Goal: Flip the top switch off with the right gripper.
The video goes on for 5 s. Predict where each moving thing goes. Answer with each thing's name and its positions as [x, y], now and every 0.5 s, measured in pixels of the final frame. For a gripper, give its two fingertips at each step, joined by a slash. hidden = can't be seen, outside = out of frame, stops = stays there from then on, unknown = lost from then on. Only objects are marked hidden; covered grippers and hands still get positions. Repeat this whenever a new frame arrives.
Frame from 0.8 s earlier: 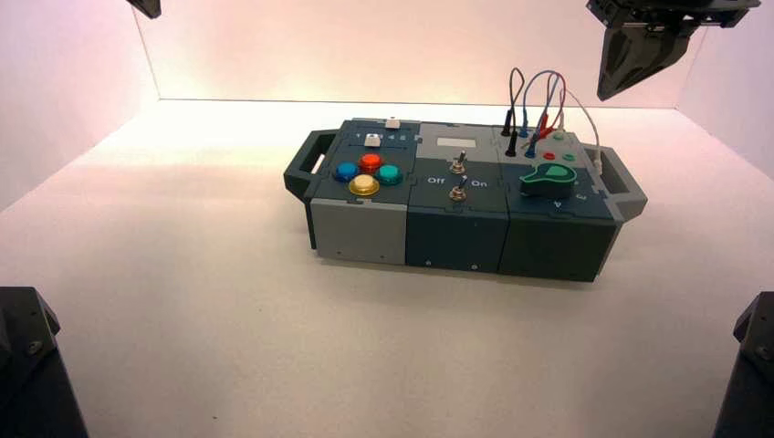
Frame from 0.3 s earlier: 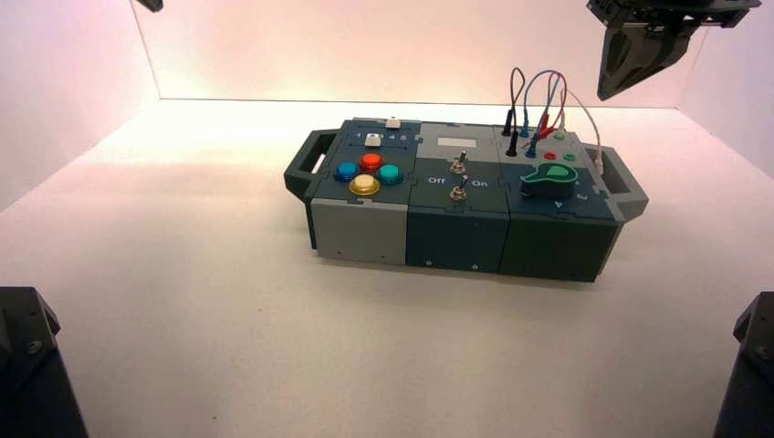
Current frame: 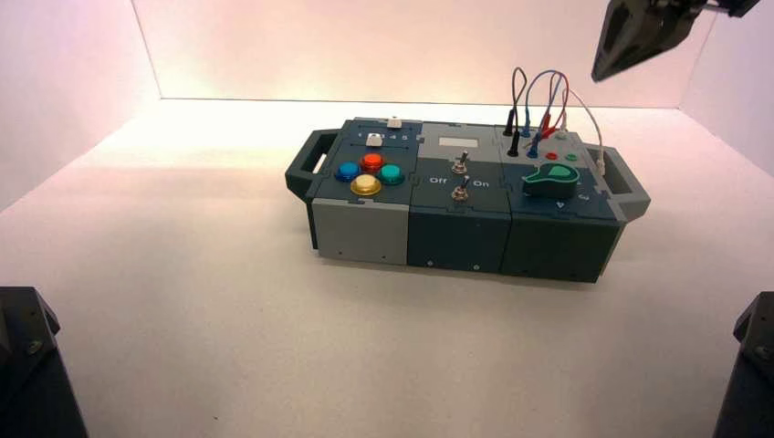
robot's left gripper: outside outside [266, 34]/[266, 34] [295, 99]/[295, 99] [304, 130]/[304, 130] [319, 141]/[319, 141] [325, 153]/[325, 153] stops
robot's right gripper: [609, 70]/[609, 70] [609, 69]/[610, 69] [588, 85]/[589, 85] [547, 98]/[548, 98] [527, 114]/[528, 114] [511, 111]/[511, 111] [504, 117]/[504, 117] [489, 138]/[490, 138] [471, 155]/[472, 155] [467, 155]/[468, 155] [454, 153]/[454, 153]

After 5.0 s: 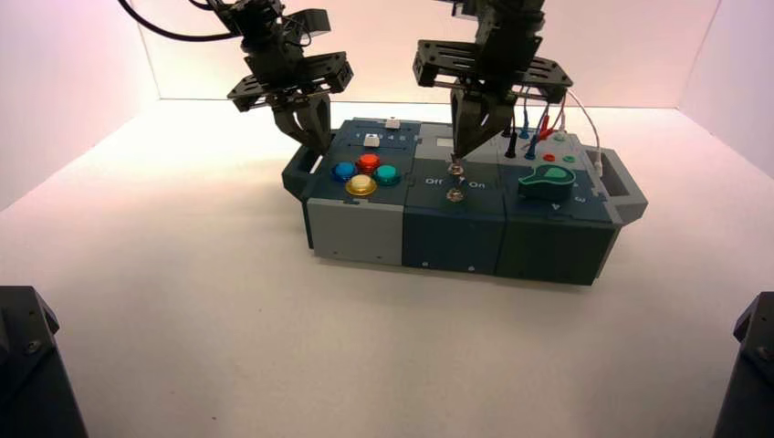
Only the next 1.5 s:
robot's left gripper: [328, 154]/[328, 154] [327, 152]/[327, 152] [315, 149]/[315, 149] [307, 111]/[307, 111]
robot's right gripper: [452, 154]/[452, 154] [431, 145]/[431, 146] [443, 137]/[444, 137] [467, 112]/[468, 112]

